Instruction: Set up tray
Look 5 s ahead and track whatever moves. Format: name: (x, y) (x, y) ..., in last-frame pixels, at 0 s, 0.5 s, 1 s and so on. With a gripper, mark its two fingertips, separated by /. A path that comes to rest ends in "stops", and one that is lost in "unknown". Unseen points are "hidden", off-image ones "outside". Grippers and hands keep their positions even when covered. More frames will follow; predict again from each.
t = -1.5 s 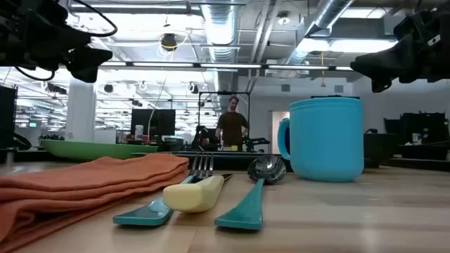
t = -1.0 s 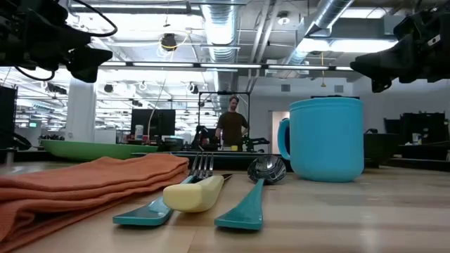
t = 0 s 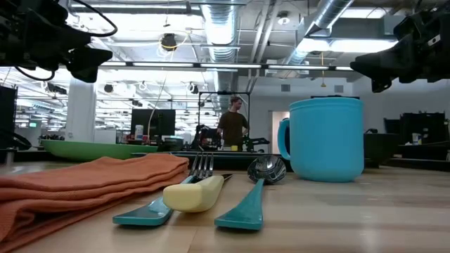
robot's left gripper: (111, 55)/(90, 43) (111, 55)/(90, 43) (111, 55)/(90, 43) (111, 55)/(90, 43) (111, 55)/(90, 43) (113, 47)/(96, 30) (123, 30)/(111, 12) (179, 53)/(174, 42) (258, 62)/(263, 54) (262, 97)/(260, 96) (264, 94)/(260, 98)
robot's right gripper: (355, 62)/(351, 66) (355, 62)/(351, 66) (355, 62)/(351, 66) (355, 62)/(351, 66) (355, 62)/(351, 66) (355, 62)/(351, 66) (355, 62)/(351, 65) (359, 48)/(354, 53) (368, 42)/(361, 48) (377, 36)/(369, 43) (379, 35)/(370, 42)

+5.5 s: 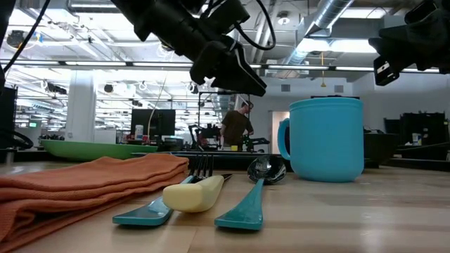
robot's left gripper: (265, 87)/(264, 94) (271, 110)/(273, 120) (275, 113)/(275, 119) (275, 113)/(275, 119) (275, 112)/(276, 119) (277, 110)/(278, 115) (283, 122)/(284, 129) (283, 122)/(284, 128) (288, 129)/(289, 135) stops

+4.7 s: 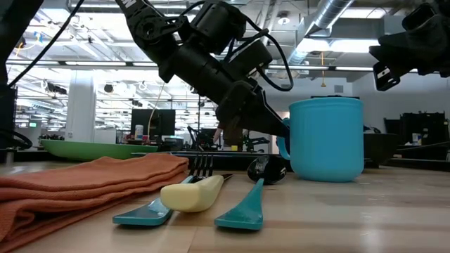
blue mug: (323, 139) (325, 137) (326, 134) (324, 133) (322, 126) (321, 109) (318, 79) (285, 74) (230, 85) (204, 101) (202, 124)
robot's left gripper: (288, 128)/(290, 134) (289, 129)/(290, 132) (292, 125)/(293, 126) (299, 113)/(300, 114) (301, 107)/(303, 107) (305, 97)/(306, 97) (302, 79)/(303, 79) (255, 55)/(256, 54) (199, 76)/(200, 75) (186, 93)/(188, 93) (188, 110)/(189, 111)

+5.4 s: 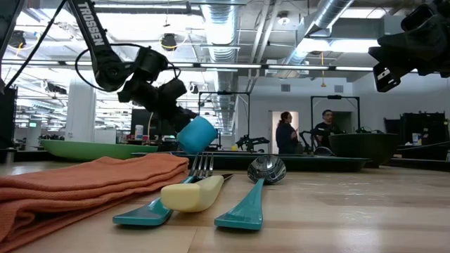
robot's left gripper: (184, 120)/(185, 121) (190, 126)/(191, 126) (193, 129)/(194, 130) (185, 134)/(186, 135) (179, 139)/(181, 143) (174, 138)/(176, 144) (174, 138)/(176, 145) (175, 138)/(176, 144) (178, 140)/(179, 146) (179, 141)/(180, 147) (175, 140)/(176, 146)

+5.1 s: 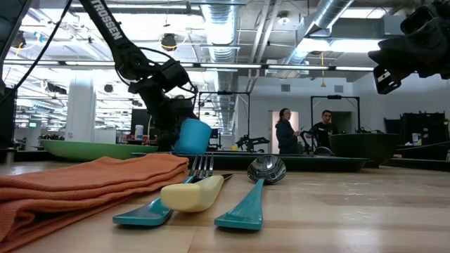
robot's left gripper: (175, 142)/(175, 147) (176, 139)/(176, 145) (178, 138)/(179, 143) (180, 138)/(180, 144) (177, 140)/(176, 150) (179, 135)/(176, 146) (181, 131)/(177, 143) (176, 120)/(174, 133) (192, 85)/(197, 94) (219, 91)/(222, 88) (211, 122)/(212, 122)

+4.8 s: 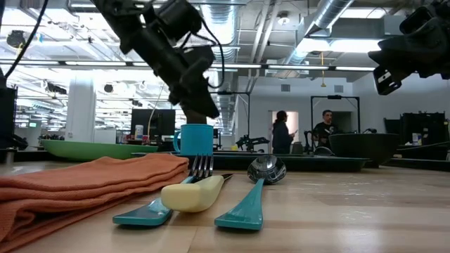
robot's left gripper: (216, 116)/(218, 116) (209, 122)/(209, 122) (208, 124)/(208, 124) (213, 130)/(214, 130) (206, 133)/(207, 134) (195, 141)/(196, 141) (183, 142)/(184, 142) (177, 140)/(178, 141) (173, 128)/(174, 129) (237, 106)/(237, 107) (214, 130)/(214, 130)

